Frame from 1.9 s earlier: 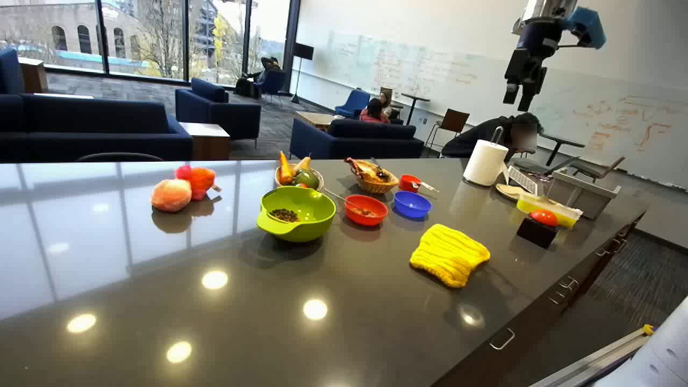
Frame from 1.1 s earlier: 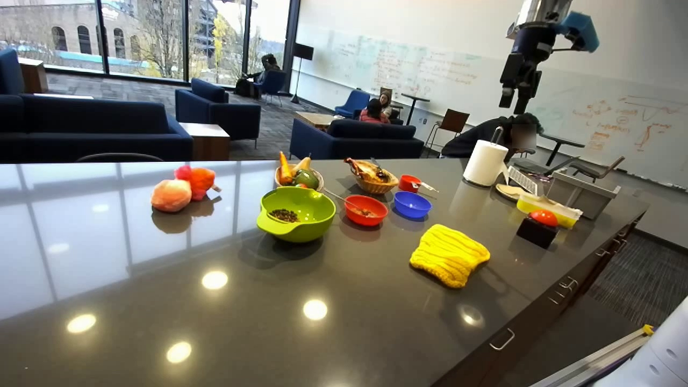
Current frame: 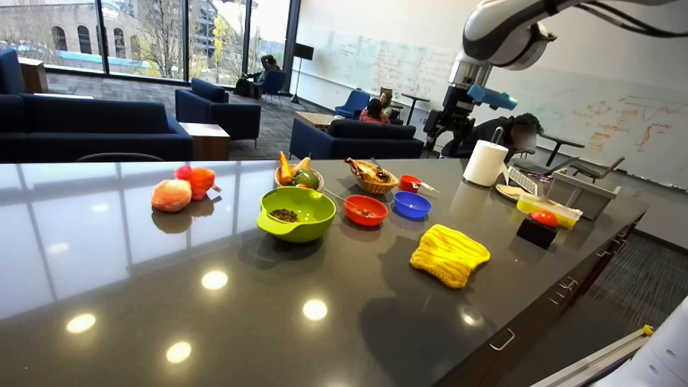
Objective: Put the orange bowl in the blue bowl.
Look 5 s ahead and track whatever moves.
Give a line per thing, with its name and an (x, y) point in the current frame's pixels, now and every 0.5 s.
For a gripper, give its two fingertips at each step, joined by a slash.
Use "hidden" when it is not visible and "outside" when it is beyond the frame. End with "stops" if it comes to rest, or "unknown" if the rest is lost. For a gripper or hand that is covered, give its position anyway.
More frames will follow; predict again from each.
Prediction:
gripper: (451, 154)/(430, 152) (433, 169)/(410, 166) (416, 185)/(391, 182) (406, 194)/(382, 192) (406, 202)/(382, 200) (402, 211)/(378, 209) (391, 213)/(379, 212) (381, 210)/(380, 210) (384, 207)/(382, 207) stops

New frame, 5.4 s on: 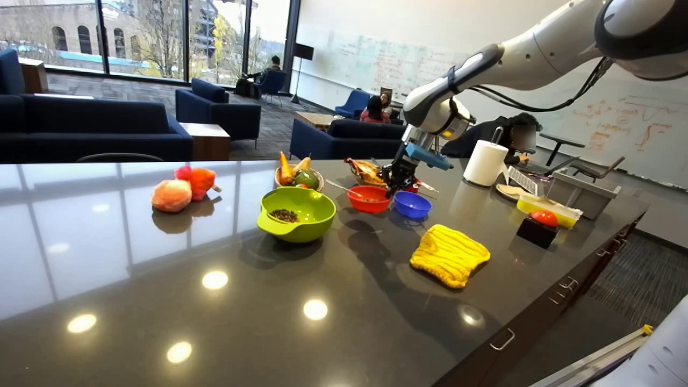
orange bowl: (369, 199) (379, 187) (392, 178) (407, 175) (413, 175) (418, 178) (417, 185) (416, 191) (416, 193) (414, 198) (410, 202)
metal spoon: (349, 191) (360, 179) (372, 169) (388, 166) (394, 165) (400, 169) (397, 176) (396, 181) (396, 183) (393, 189) (389, 194)
gripper: (389, 199)/(387, 198) (396, 185)/(394, 184) (412, 177)/(411, 177) (426, 176)/(424, 175) (433, 175)/(432, 175) (438, 179)/(437, 179) (438, 186)/(437, 186) (435, 192)/(434, 192) (436, 194)/(434, 194) (434, 199)/(433, 199) (428, 205)/(427, 205)

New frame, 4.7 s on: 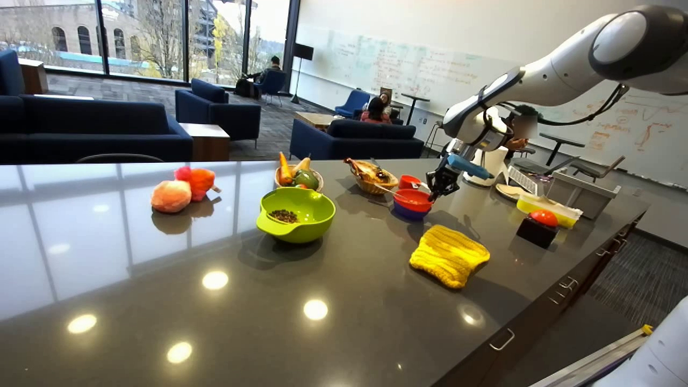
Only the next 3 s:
gripper: (432, 202)/(430, 202) (427, 205)/(426, 204) (429, 204)/(418, 200) (432, 195)/(412, 186) (437, 183)/(417, 175) (452, 177)/(434, 172) (464, 175)/(448, 171)

